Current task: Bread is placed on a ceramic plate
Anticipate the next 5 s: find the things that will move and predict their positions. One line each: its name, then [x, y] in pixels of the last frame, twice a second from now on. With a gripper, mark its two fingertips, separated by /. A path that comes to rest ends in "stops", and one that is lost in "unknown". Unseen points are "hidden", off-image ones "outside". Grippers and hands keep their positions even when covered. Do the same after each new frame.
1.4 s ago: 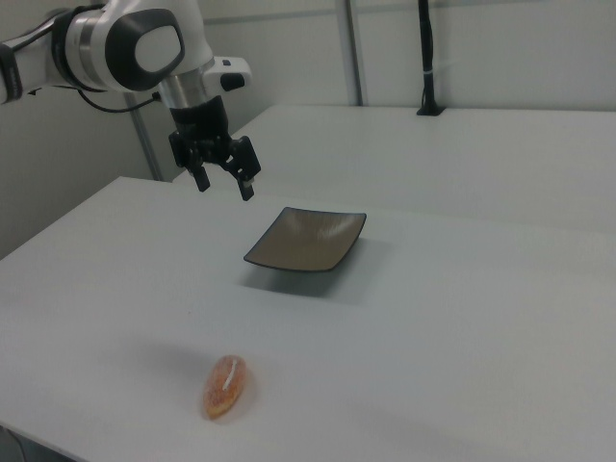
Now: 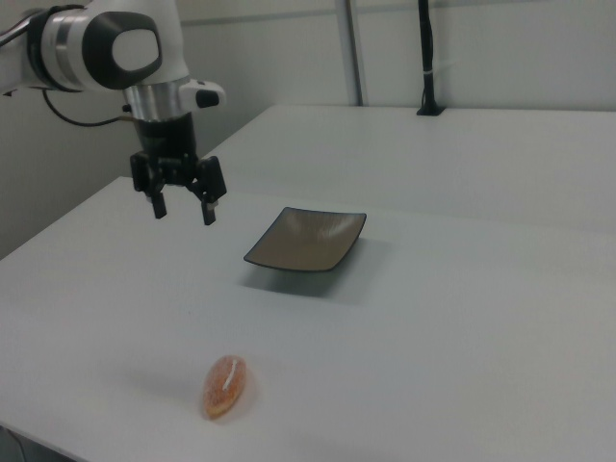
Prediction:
oval bread roll: [224, 387] [224, 387] [224, 387] [224, 387] [224, 387] [224, 387] [224, 387] [224, 387] [225, 383] [230, 343] [234, 304]
gripper: [209, 223]/[164, 218] [169, 268]/[119, 266] [167, 318]/[117, 314] [185, 353]/[136, 349] [208, 372]/[160, 369] [237, 376]/[189, 376] [252, 386]/[204, 388] [252, 391]/[207, 393] [239, 396]/[222, 396] [234, 397]/[228, 397] [237, 360]/[236, 360]

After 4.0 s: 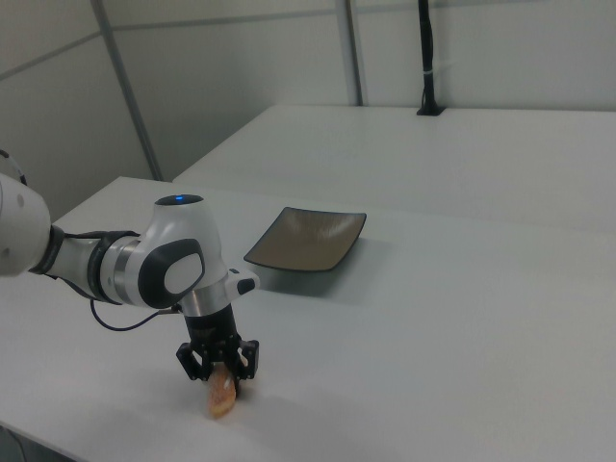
oval bread roll: [224, 387] [229, 347] [234, 307] [239, 268] [268, 223] [287, 226] [302, 229] [308, 235] [313, 243] stops
gripper: [240, 396]/[221, 396] [234, 397]/[228, 397] [236, 366]/[235, 366] [250, 293]/[249, 293] [279, 245]/[277, 246] [306, 233]/[304, 234] [310, 243]/[309, 243] [324, 242]/[305, 245] [332, 235]/[295, 240] [330, 211]/[293, 218] [299, 171]/[259, 175]

